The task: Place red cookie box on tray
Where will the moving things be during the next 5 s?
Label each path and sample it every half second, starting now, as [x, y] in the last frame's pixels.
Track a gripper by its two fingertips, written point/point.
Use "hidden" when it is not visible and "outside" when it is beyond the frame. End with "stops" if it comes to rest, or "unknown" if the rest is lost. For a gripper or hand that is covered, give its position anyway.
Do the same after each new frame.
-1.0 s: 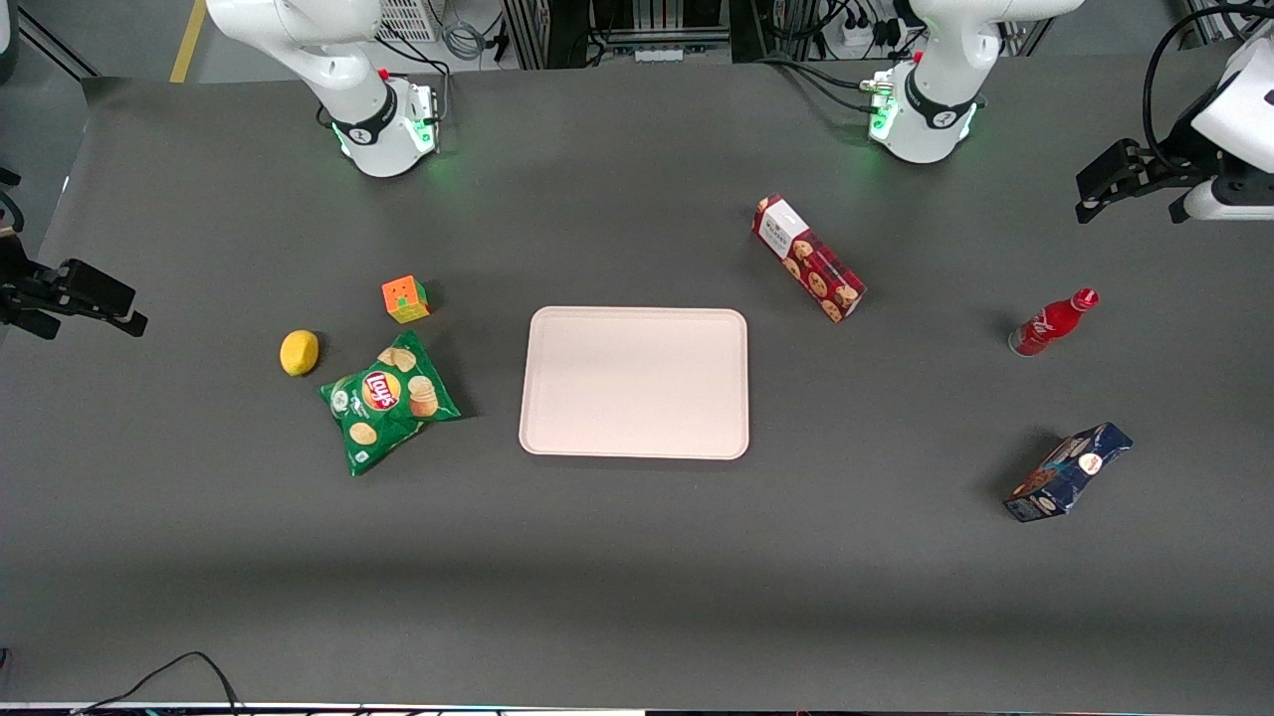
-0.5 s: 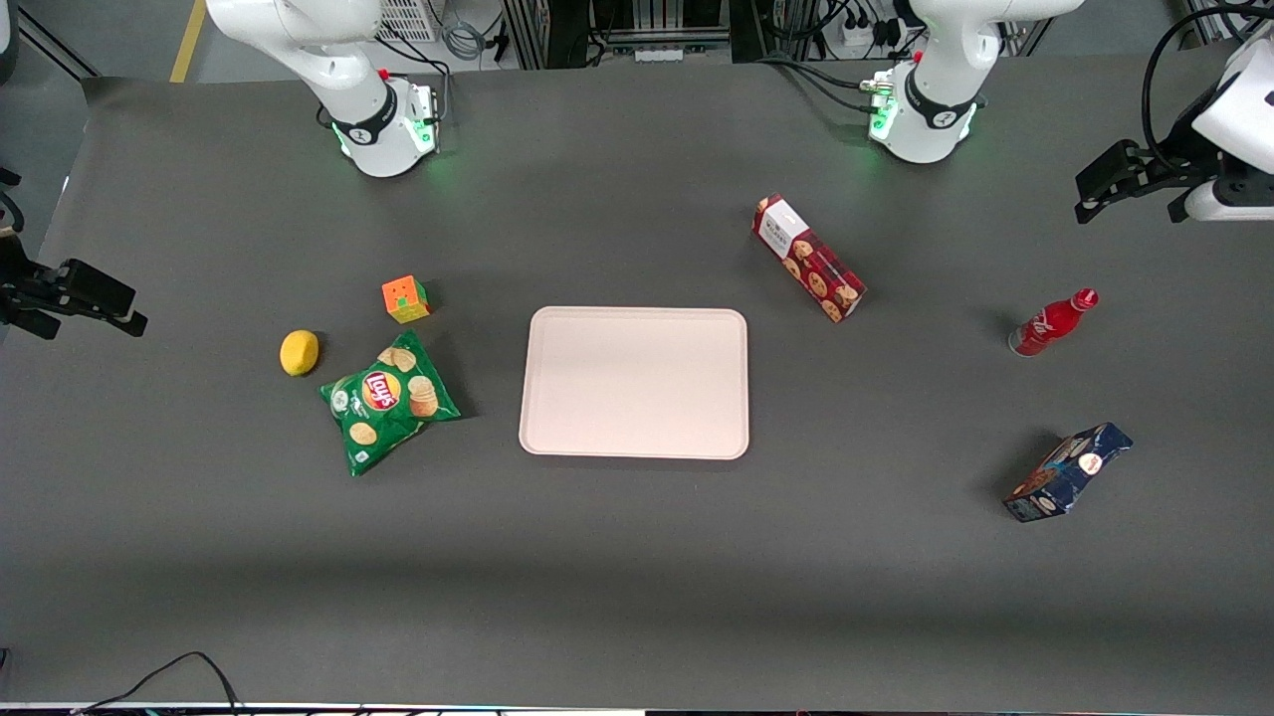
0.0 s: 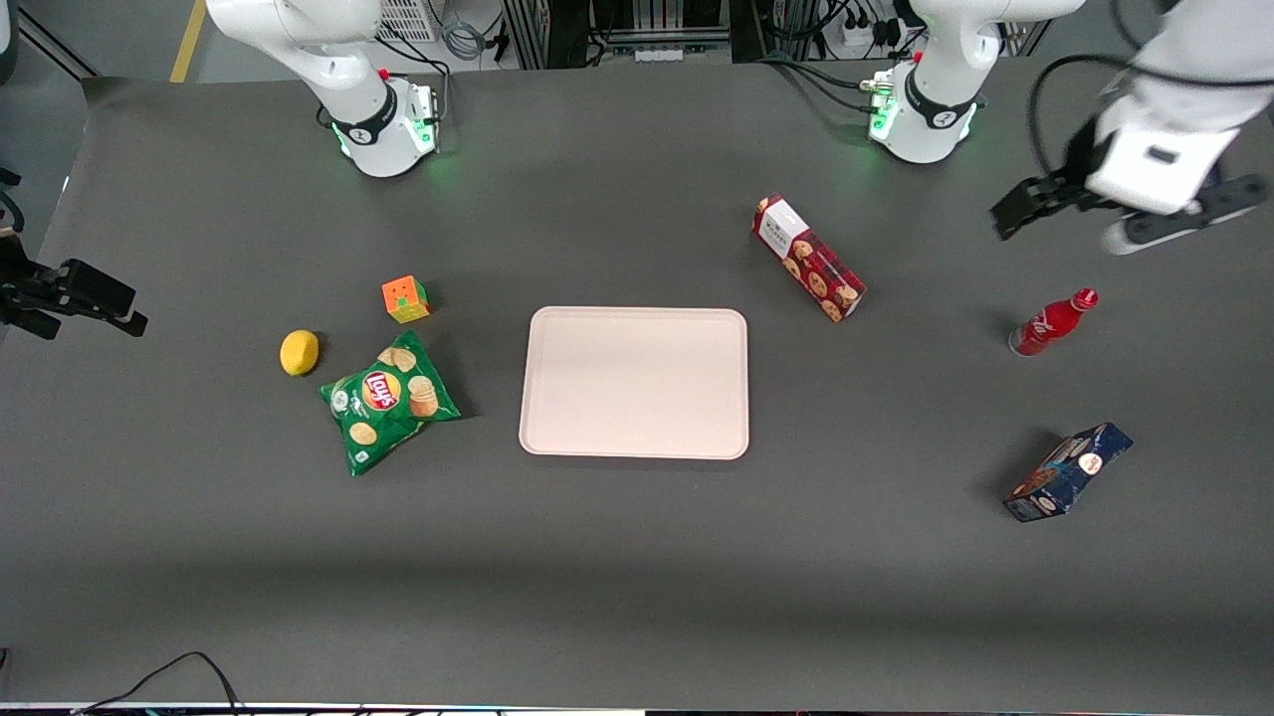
red cookie box: [808, 259] [808, 259] [808, 259] [808, 259] [808, 259] [807, 259] [804, 259] [800, 260] [827, 299] [805, 327] [765, 349]
gripper: [1000, 234]/[1071, 207] [899, 277]/[952, 242] [834, 285]/[874, 251] [797, 271]/[833, 242] [793, 274]/[828, 246] [790, 271]/[817, 250] [797, 267]/[808, 258] [792, 268]/[806, 258] [811, 299]/[830, 292] [779, 338]/[802, 335] [726, 373]/[746, 371]

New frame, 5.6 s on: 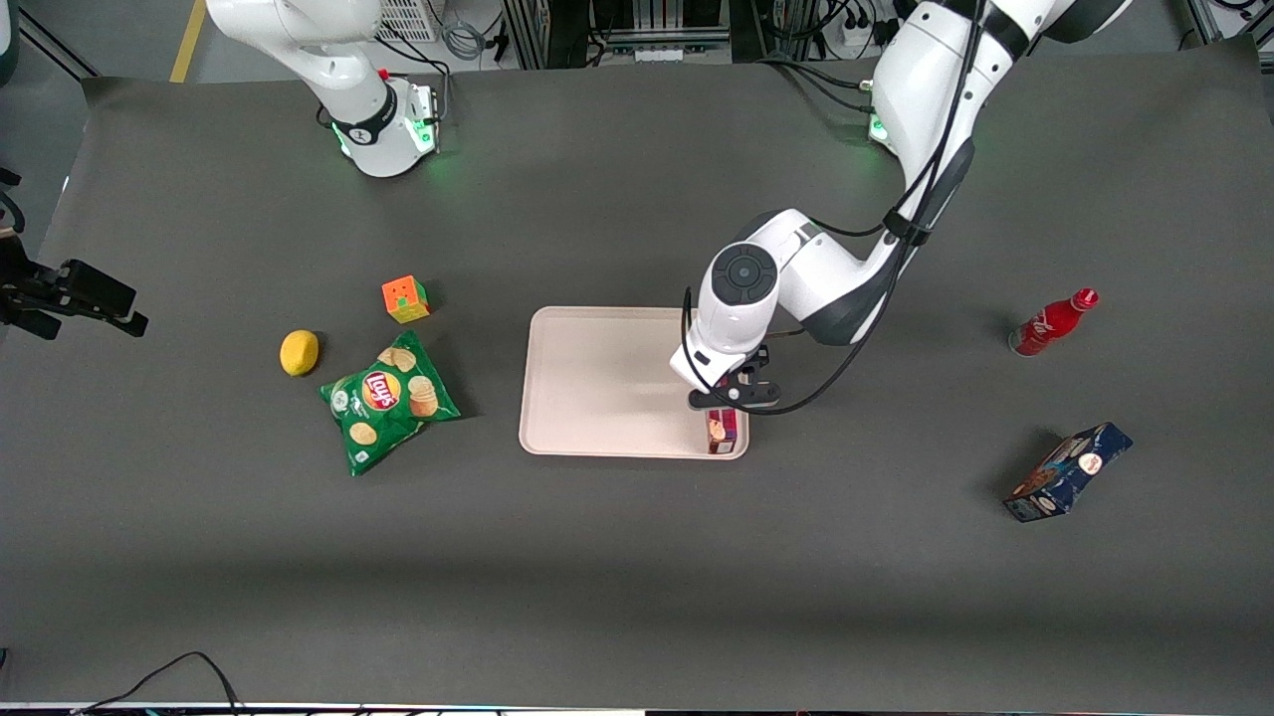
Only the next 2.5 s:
gripper: [708, 377]/[726, 376] [707, 376]/[724, 374] [700, 381]/[733, 376] [697, 394]/[752, 385] [812, 399]/[878, 389] [1046, 312]/[1123, 302]

